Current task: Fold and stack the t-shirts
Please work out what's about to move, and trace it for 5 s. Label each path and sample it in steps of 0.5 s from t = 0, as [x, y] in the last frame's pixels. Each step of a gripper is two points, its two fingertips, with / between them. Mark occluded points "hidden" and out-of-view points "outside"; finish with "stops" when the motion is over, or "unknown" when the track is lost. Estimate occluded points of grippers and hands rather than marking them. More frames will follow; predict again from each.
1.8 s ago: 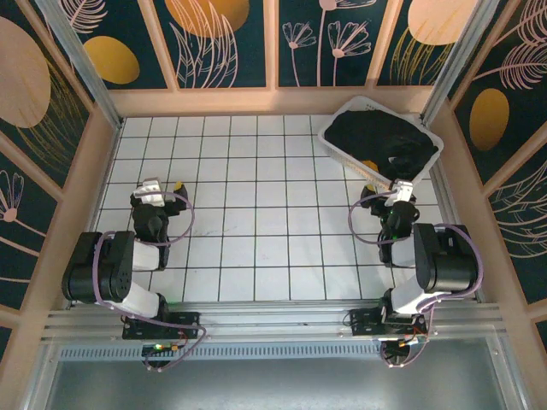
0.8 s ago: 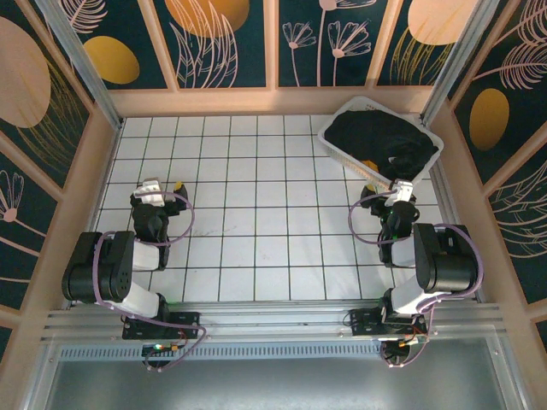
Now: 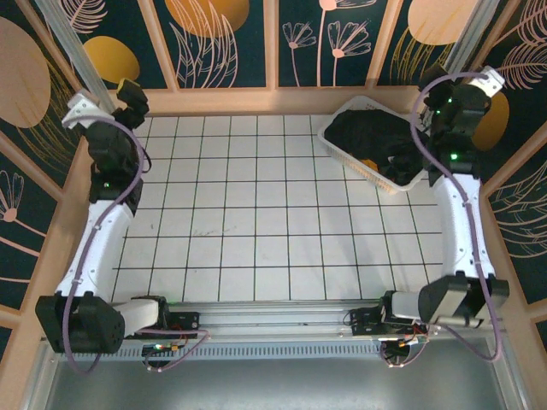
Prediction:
black t-shirt: [380, 143] [380, 143] [380, 143] [352, 105] [319, 86] [269, 142] [229, 186] [227, 186] [229, 187] [234, 189] [239, 190]
robot's left gripper: [98, 107]/[123, 83] [203, 130]/[221, 117] [232, 148]/[245, 141] [230, 145]/[241, 140] [180, 133]/[197, 121] [171, 148]/[191, 136] [251, 187]/[276, 191] [255, 186]/[255, 186] [246, 159]/[246, 159] [238, 183]/[254, 184] [243, 183]/[260, 184]
robot's right gripper: [438, 69]/[463, 91] [405, 134]/[421, 150] [401, 152]/[401, 152] [410, 67]/[411, 68] [268, 45]/[270, 46] [242, 127]/[256, 128] [306, 153]/[318, 160] [310, 154]/[323, 162] [288, 158]/[299, 165] [299, 185]/[310, 191] [302, 194]/[315, 201]

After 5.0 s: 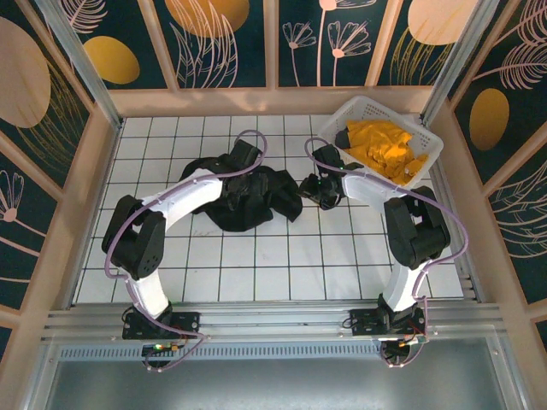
black t-shirt: [239, 190] [239, 190] [239, 190] [239, 190] [237, 180] [238, 171] [239, 167] [240, 180] [240, 183] [240, 183] [243, 179]
robot's left gripper: [243, 183]/[260, 184] [205, 173]/[225, 168] [198, 197]/[219, 192] [214, 186]/[214, 186] [195, 141]/[196, 141] [158, 112]/[158, 111] [127, 110]/[127, 110] [149, 133]/[153, 128] [170, 159]/[184, 144] [174, 190]/[189, 176] [167, 192]/[183, 178]
robot's right gripper: [303, 194]/[315, 201] [292, 203]/[305, 207] [288, 210]/[301, 214] [296, 211]/[299, 212] [307, 169]/[307, 169] [332, 111]/[332, 111] [369, 84]/[369, 84] [322, 102]/[331, 107] [325, 176]/[338, 182] [325, 222]/[339, 226] [338, 205]/[338, 205]

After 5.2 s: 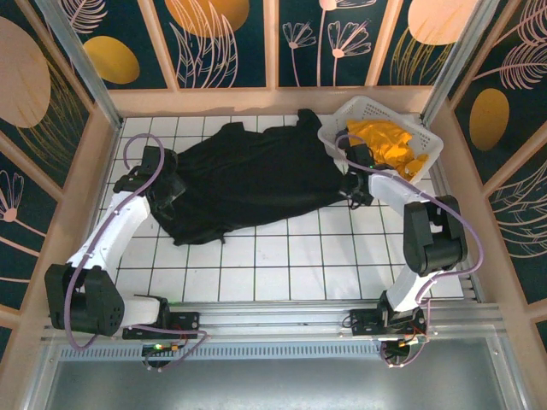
black t-shirt: [244, 178] [246, 179] [247, 179] [246, 179] [246, 179] [247, 174] [248, 168] [245, 157] [241, 144] [226, 113] [205, 72]
white plastic basket: [380, 143] [380, 143] [380, 143] [380, 143] [380, 143] [387, 140] [393, 136] stops
orange t-shirt: [384, 151] [384, 151] [384, 151] [384, 151] [384, 151] [388, 147] [393, 142] stops
robot's left gripper: [161, 198]/[176, 186] [153, 234]/[165, 223] [164, 236]/[171, 230] [168, 239]/[176, 231] [174, 230]/[174, 229] [174, 206]/[174, 206] [183, 192]/[183, 192] [147, 113]/[147, 113] [59, 58]/[59, 58] [116, 71]/[116, 70] [67, 58]/[67, 57]
robot's right gripper: [352, 194]/[353, 194] [357, 195]/[357, 195] [356, 195]/[357, 195] [355, 195]/[355, 195] [339, 188]/[339, 188] [325, 153]/[325, 153] [339, 144]/[339, 144] [358, 71]/[358, 71] [400, 46]/[401, 46] [353, 57]/[353, 57] [362, 41]/[363, 41]

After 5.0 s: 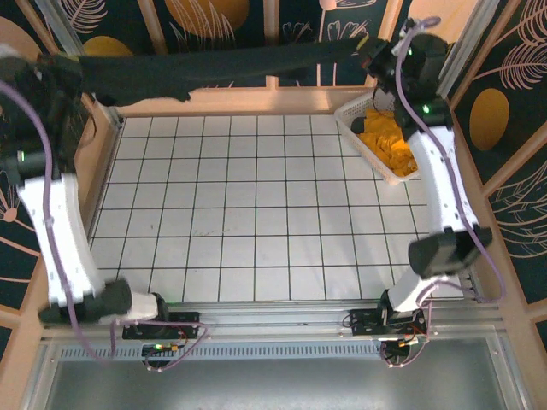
black t-shirt: [205, 72] [215, 184] [210, 190] [225, 190] [239, 190] [254, 190] [254, 190] [254, 190] [245, 183] stops
robot's left gripper: [67, 60]/[67, 60] [130, 216]/[136, 196] [143, 221]/[147, 209] [147, 206]/[152, 193] [158, 203]/[164, 190] [160, 208]/[168, 195] [169, 231]/[181, 213] [163, 226]/[165, 223] [139, 197]/[150, 185] [169, 269]/[183, 256] [179, 265]/[188, 256]
robot's right gripper: [363, 43]/[363, 43] [344, 181]/[358, 195] [310, 183]/[316, 185] [283, 167]/[286, 168] [333, 177]/[335, 179] [322, 172]/[330, 177] [310, 177]/[318, 181] [313, 185]/[321, 189] [307, 187]/[316, 191] [314, 180]/[326, 185] [317, 191]/[329, 197]

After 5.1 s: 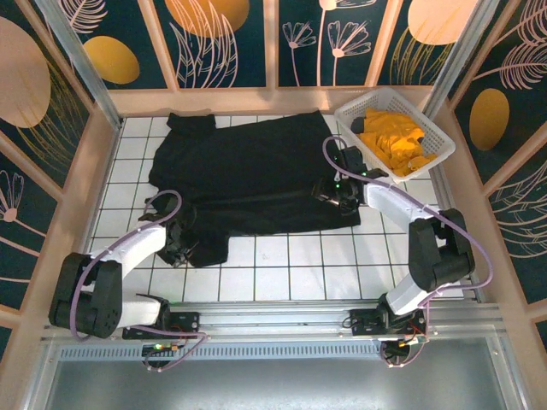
black t-shirt: [245, 183] [245, 184] [245, 185] [245, 186] [245, 186] [243, 182] [243, 177] [242, 172] [242, 167] stops
robot's left gripper: [185, 258]/[187, 255] [190, 248]/[190, 248] [185, 257]/[185, 256] [191, 254]/[192, 254] [195, 243]/[195, 242] [199, 206]/[199, 205] [174, 182]/[175, 182] [166, 179]/[166, 179] [170, 180]/[170, 180] [163, 176]/[171, 170] [159, 210]/[172, 200]
robot's right gripper: [318, 194]/[330, 199] [339, 196]/[351, 203] [350, 207]/[362, 215] [355, 222]/[365, 229] [359, 222]/[359, 223] [358, 203]/[358, 203] [349, 176]/[349, 176] [338, 163]/[338, 163] [340, 159]/[340, 159] [331, 152]/[339, 156] [337, 173]/[347, 178]

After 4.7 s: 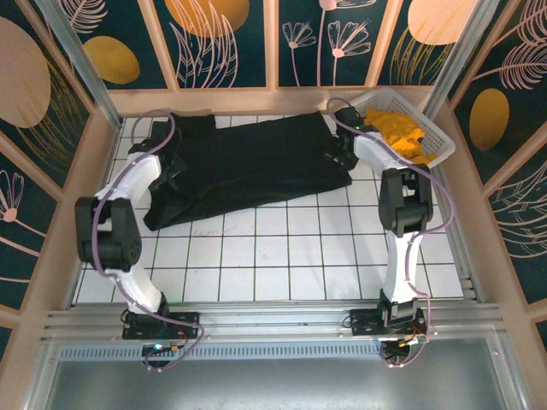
black t-shirt: [242, 167] [242, 167] [240, 166] [239, 165] [239, 171] [239, 199] [238, 204] stops
robot's left gripper: [154, 182]/[173, 168] [162, 221]/[171, 213] [144, 214]/[151, 209] [146, 203]/[153, 194] [165, 214]/[169, 208] [152, 255]/[159, 243] [180, 237]/[186, 218] [188, 238]/[191, 222] [190, 222]/[190, 222] [205, 196]/[205, 196] [208, 194]/[209, 194]
robot's right gripper: [330, 156]/[343, 163] [336, 179]/[345, 183] [337, 180]/[345, 183] [331, 176]/[340, 178] [328, 178]/[337, 180] [334, 220]/[344, 224] [302, 182]/[314, 186] [294, 183]/[306, 187] stops

